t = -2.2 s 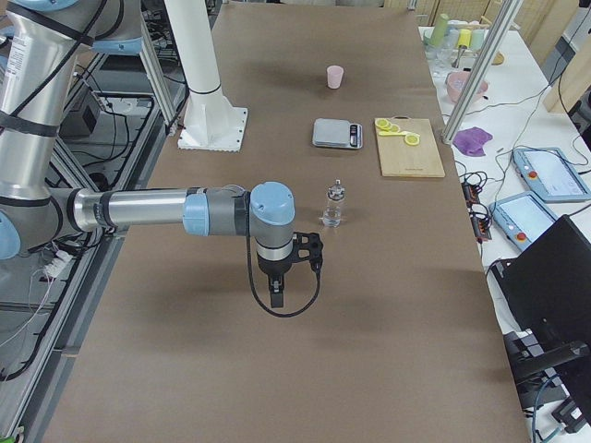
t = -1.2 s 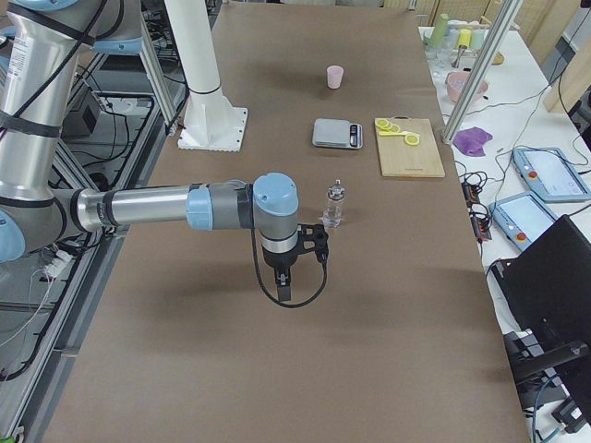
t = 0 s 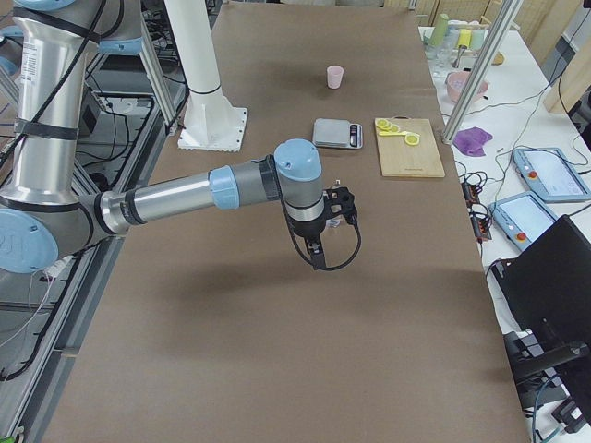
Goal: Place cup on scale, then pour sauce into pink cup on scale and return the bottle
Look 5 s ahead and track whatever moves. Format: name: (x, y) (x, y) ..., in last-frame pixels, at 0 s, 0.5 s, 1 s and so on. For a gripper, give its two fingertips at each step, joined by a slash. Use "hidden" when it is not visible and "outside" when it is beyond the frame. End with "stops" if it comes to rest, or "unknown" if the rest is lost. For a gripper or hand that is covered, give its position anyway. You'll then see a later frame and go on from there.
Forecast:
pink plastic cup: (334, 77) (334, 77) (334, 77) (334, 77) (334, 77) (334, 77) (336, 77) (339, 79) (343, 80) (344, 85) (341, 96)
robot's left gripper: outside outside outside (348, 16)/(345, 22) (338, 47)/(337, 53) (336, 65)/(335, 71) (336, 68)/(335, 73) (336, 71)/(336, 71) (340, 72)/(340, 72) (346, 77)/(346, 78) (340, 87)/(340, 87)
robot's right gripper: (310, 238)/(319, 267) (309, 236)/(318, 265) (307, 234)/(314, 263) (305, 231)/(309, 260) (302, 228)/(305, 256) stops

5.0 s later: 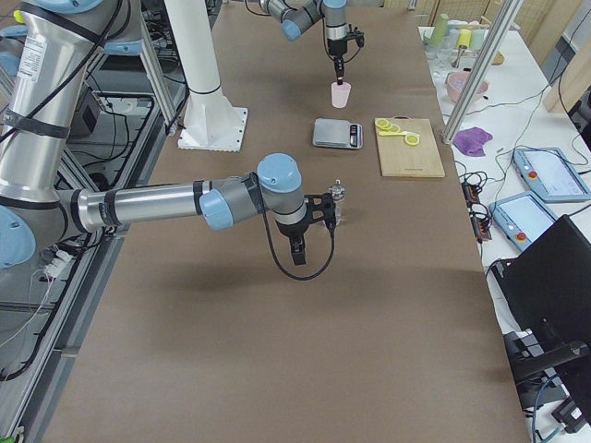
pink plastic cup: (341, 95) (342, 107) (340, 114) (338, 116) stops
robot's left gripper: (341, 87)/(341, 87) (341, 99)/(341, 100) (340, 106)/(340, 106) (337, 108)/(337, 108) (337, 108)/(337, 109) (336, 110)/(336, 110) (335, 111)/(335, 111) (335, 103)/(335, 112) (335, 76)/(334, 86) (350, 28)/(344, 37) outside/(347, 2)
robot's right gripper: (299, 231)/(302, 260) (299, 232)/(302, 261) (298, 234)/(301, 263) (298, 234)/(301, 263) (298, 234)/(301, 263) (298, 234)/(301, 263) (298, 234)/(301, 263) (298, 234)/(301, 263) (298, 231)/(303, 260) (297, 221)/(300, 249) (297, 210)/(297, 236)

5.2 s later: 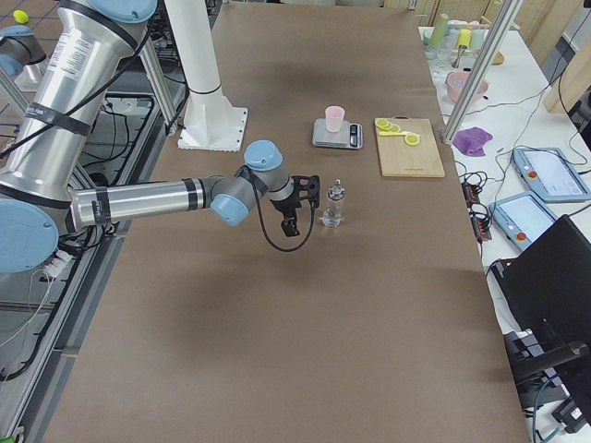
robot's right gripper: (299, 208)/(297, 234) (301, 207)/(299, 229) (302, 203)/(301, 225) (304, 195)/(304, 215) (308, 194)/(309, 214) (314, 200)/(315, 220) (319, 203)/(321, 223) (321, 206)/(324, 225) (325, 206)/(328, 225) (330, 207)/(333, 225) (332, 207)/(334, 226)

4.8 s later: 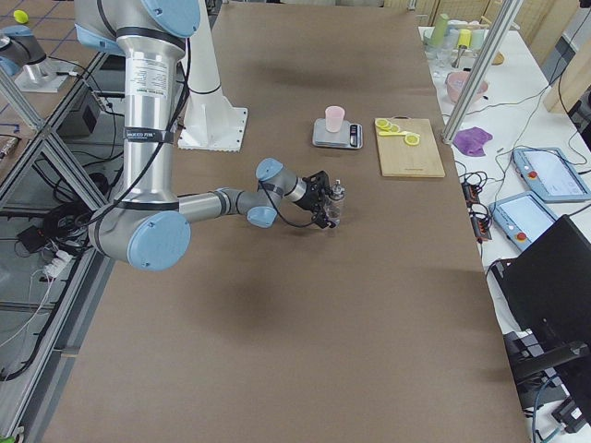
clear glass sauce bottle: (333, 206) (333, 206) (335, 204) (336, 202) (338, 198) (340, 193) (343, 178) (346, 161) (341, 153) (335, 145) (331, 139)
robot's right gripper: (331, 207)/(334, 226) (333, 207)/(335, 225) (335, 209)/(337, 222) (336, 207)/(338, 220) (339, 203)/(341, 217) (341, 198)/(343, 211) (342, 193)/(345, 207) (344, 173)/(346, 184) (342, 165)/(343, 172) (335, 159)/(336, 163) (329, 157)/(329, 159)

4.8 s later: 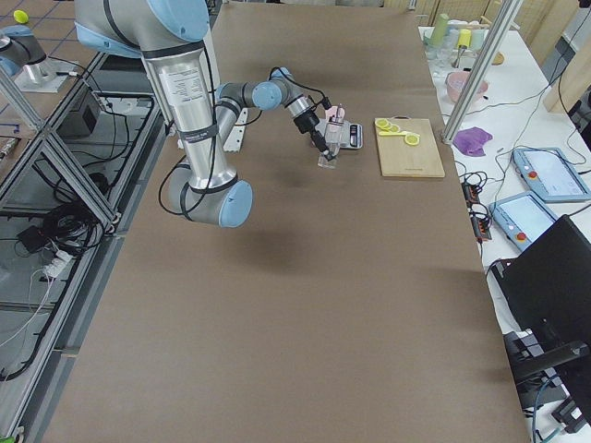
clear glass sauce bottle: (331, 139) (330, 138) (329, 136) (329, 135) (329, 134) (329, 133) (328, 131) (327, 130) stops
robot's right gripper: (331, 158)/(331, 161) (327, 155)/(327, 155) (328, 156)/(328, 155) (329, 153)/(329, 150) (329, 153)/(329, 149) (328, 153)/(328, 148) (326, 151)/(326, 144) (326, 149)/(326, 141) (326, 147)/(326, 139) stops

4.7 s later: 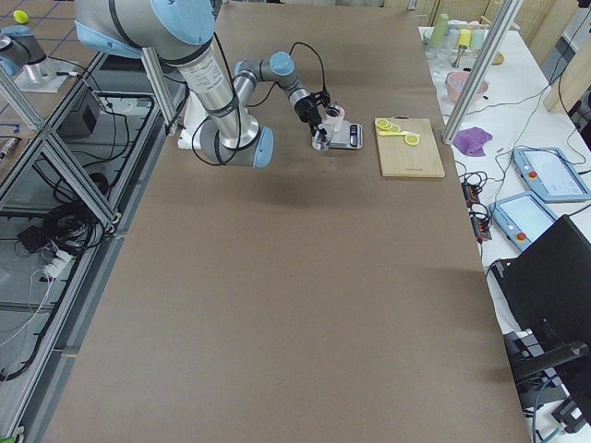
clear glass sauce bottle: (326, 127) (325, 126) (324, 125) (324, 124) (323, 123) (322, 122) (320, 121) (319, 120) stops
robot's right gripper: (325, 146)/(325, 136) (325, 144)/(325, 134) (324, 142)/(323, 130) (323, 141)/(322, 129) (323, 140)/(322, 127) (321, 140)/(320, 127) (319, 137)/(318, 123) (318, 136)/(317, 122) (315, 136)/(314, 121) (314, 132)/(313, 116) (314, 130)/(313, 115)

